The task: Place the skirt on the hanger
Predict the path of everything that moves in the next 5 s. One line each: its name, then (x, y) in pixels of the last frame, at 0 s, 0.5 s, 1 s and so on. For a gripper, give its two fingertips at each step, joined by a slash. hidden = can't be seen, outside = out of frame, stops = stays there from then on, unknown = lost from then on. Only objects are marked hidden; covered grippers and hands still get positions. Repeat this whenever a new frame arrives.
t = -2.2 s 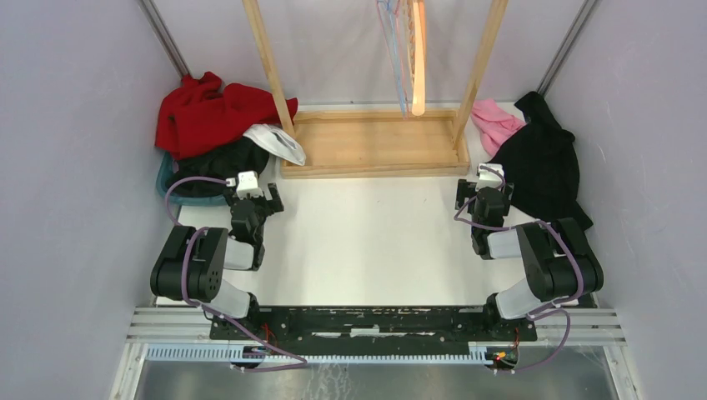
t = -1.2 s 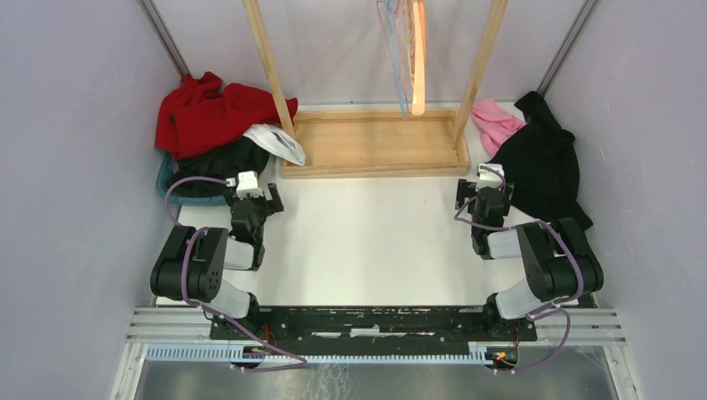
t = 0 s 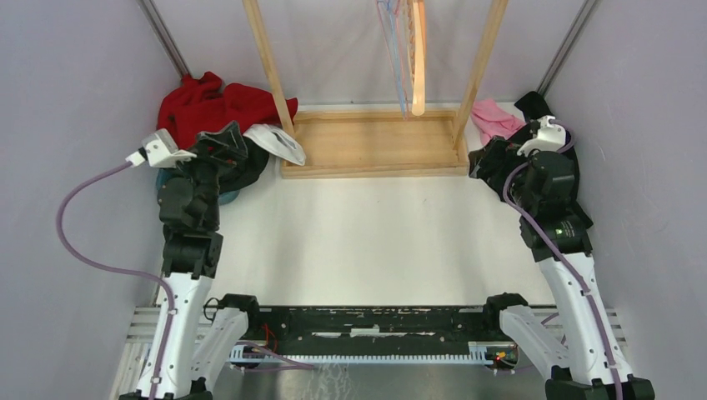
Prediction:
robot's left gripper: (207, 137)/(235, 122) (222, 126)/(251, 114) (230, 140)/(257, 121) (219, 136)/(244, 119) (196, 153)/(218, 134) (175, 175)/(191, 152) (188, 166)/(203, 145) (175, 142)/(189, 120) (176, 146)/(190, 124) (190, 146)/(191, 145) (189, 137)/(189, 137)
robot's right gripper: (473, 153)/(507, 160) (443, 170)/(468, 172) (433, 195)/(455, 200) (430, 200)/(449, 206) (424, 203)/(443, 207) (403, 217)/(423, 218) (397, 221)/(418, 220) (392, 226)/(413, 225) stops

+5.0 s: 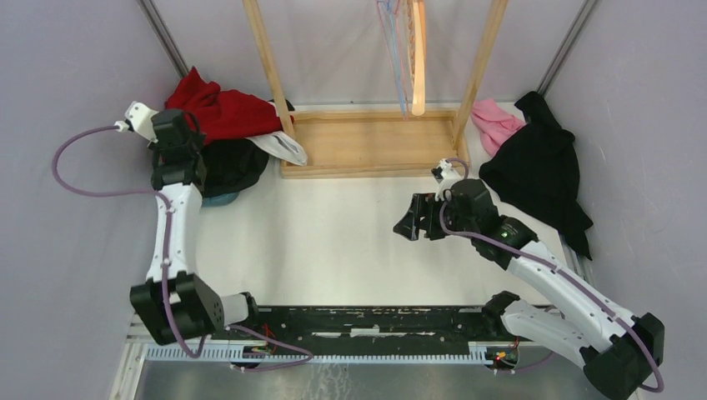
red pleated skirt: (218, 113) (232, 146) (268, 181) (303, 215) (339, 249) (342, 251) (343, 253) stops
robot's left gripper: (187, 135)/(187, 135) (203, 126)/(203, 126) (256, 155)/(256, 155) (326, 160)/(326, 160) (390, 215)/(390, 215) (368, 247)/(381, 251) (385, 245)/(408, 258) (375, 204)/(404, 213) (368, 191)/(397, 199) (365, 186)/(393, 195) (368, 187)/(388, 195)
robot's right gripper: (395, 228)/(416, 225) (404, 230)/(426, 226) (409, 223)/(432, 218) (413, 222)/(438, 216) (434, 216)/(464, 213) (426, 220)/(451, 215) (426, 221)/(450, 217) (426, 224)/(445, 221) stops

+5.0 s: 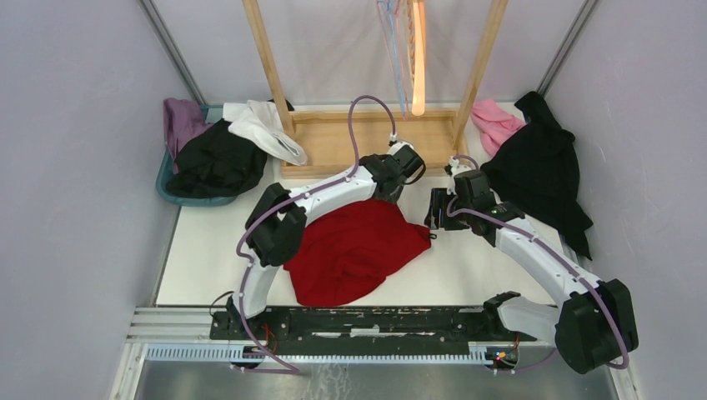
red pleated skirt: (348, 250) (344, 254) (337, 262) (337, 264) (336, 267) (364, 242) (400, 224) (433, 233) (434, 236) (433, 237) (428, 236)
robot's left gripper: (369, 187)/(386, 195) (356, 207)/(358, 208) (350, 209)/(352, 209) (350, 220)/(352, 220) (349, 221)/(351, 222) (350, 200)/(352, 200) (357, 148)/(359, 149) (366, 223)/(389, 235) (372, 227)/(396, 239) (374, 223)/(398, 234) (364, 208)/(369, 209)
robot's right gripper: (426, 222)/(443, 221) (422, 221)/(436, 220) (393, 230)/(407, 223) (385, 224)/(399, 213) (370, 239)/(382, 228) (381, 212)/(381, 212) (430, 141)/(430, 141) (424, 189)/(424, 189) (417, 202)/(417, 202) (413, 205)/(413, 205) (409, 216)/(409, 216)

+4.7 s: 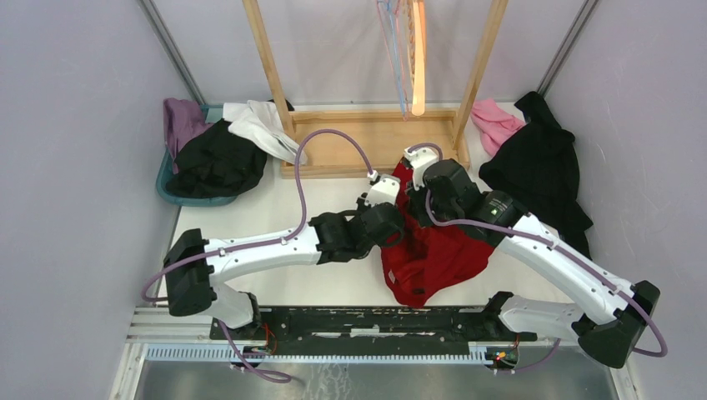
red pleated skirt: (432, 238) (426, 237) (423, 244) (423, 244) (422, 240) (416, 237) (410, 235) stops
robot's left gripper: (371, 218)/(383, 222) (357, 206)/(376, 211) (364, 216)/(385, 223) (363, 217)/(383, 224) (362, 215)/(362, 215) (338, 235)/(338, 235) (320, 246)/(320, 246) stops
robot's right gripper: (410, 209)/(410, 209) (407, 219)/(407, 219) (401, 221)/(401, 221) (399, 221)/(399, 221) (395, 226)/(399, 223) (405, 264)/(418, 255) (409, 292)/(424, 285) (406, 312)/(425, 301) (406, 321)/(426, 309) (406, 323)/(426, 309) (417, 317)/(435, 306)

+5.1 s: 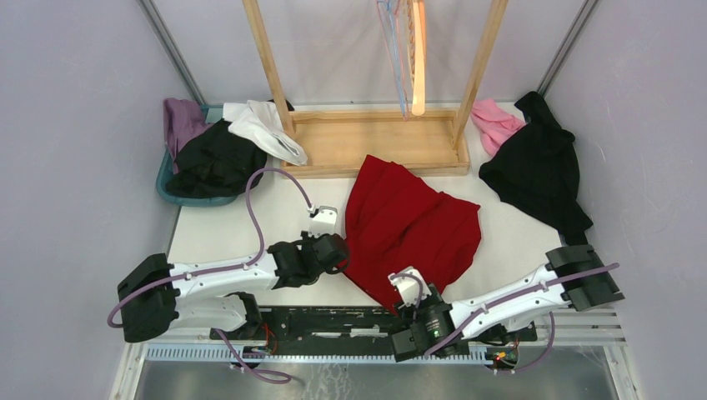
red pleated skirt: (409, 233) (409, 233) (410, 232) (405, 221) (388, 193) (374, 166) (377, 182) (381, 198) (380, 198) (386, 136) (377, 120)
light orange hanger: (416, 50) (416, 50) (416, 50) (416, 50) (416, 50) (413, 47) (405, 41) (404, 43) (405, 47) (416, 45) (421, 32)
blue wire hanger: (394, 50) (394, 50) (394, 50) (394, 50) (394, 50) (392, 50) (384, 50) (378, 50) (378, 48) (390, 44) (390, 38)
pink wire hanger: (398, 51) (398, 51) (398, 51) (398, 51) (398, 51) (395, 51) (387, 51) (382, 51) (381, 51) (390, 46) (392, 39)
robot's left gripper: (322, 250)/(322, 250) (322, 252)/(322, 252) (325, 250)/(325, 250) (346, 194)/(346, 194) (328, 99)/(328, 99) (319, 69)/(319, 69) (315, 169)/(315, 169) (321, 220)/(321, 220) (338, 116)/(338, 116) (324, 59)/(324, 59) (332, 26)/(332, 26)
robot's right gripper: (416, 318)/(434, 307) (413, 322)/(429, 312) (425, 312)/(425, 312) (432, 254)/(432, 254) (464, 166)/(464, 166) (437, 97)/(437, 97) (441, 198)/(441, 198) (437, 254)/(437, 254) (449, 165)/(449, 165) (451, 93)/(451, 93) (441, 59)/(441, 59)

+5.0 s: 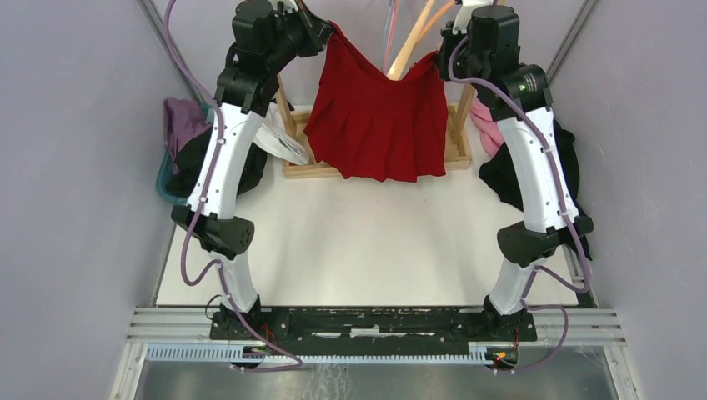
red pleated skirt: (377, 119) (383, 99) (382, 127) (380, 157) (383, 184) (382, 201) (382, 215) stops
light orange hanger: (421, 31) (418, 22) (433, 30) (448, 38) (472, 40) (468, 36) stops
blue wire hanger: (390, 38) (393, 28) (387, 35) (381, 43) (378, 46) (390, 47) (404, 45) (399, 47) (390, 48) stops
pink wire hanger: (392, 39) (395, 29) (390, 37) (385, 45) (380, 49) (390, 49) (404, 47) (397, 49) (390, 50) stops
robot's left gripper: (332, 25)/(332, 25) (335, 11)/(335, 11) (329, 65)/(329, 65) (310, 129)/(310, 129) (322, 206)/(322, 206) (312, 237)/(316, 237) (305, 242)/(322, 239) (306, 236)/(334, 231) (306, 229)/(334, 225) stops
robot's right gripper: (441, 57)/(441, 57) (445, 37)/(445, 37) (440, 83)/(440, 83) (437, 161)/(437, 161) (437, 227)/(437, 227) (429, 251)/(429, 251) (422, 264)/(444, 259) (431, 206)/(456, 202) (505, 43)/(529, 45) (510, 42)/(532, 47) (491, 44)/(505, 48)

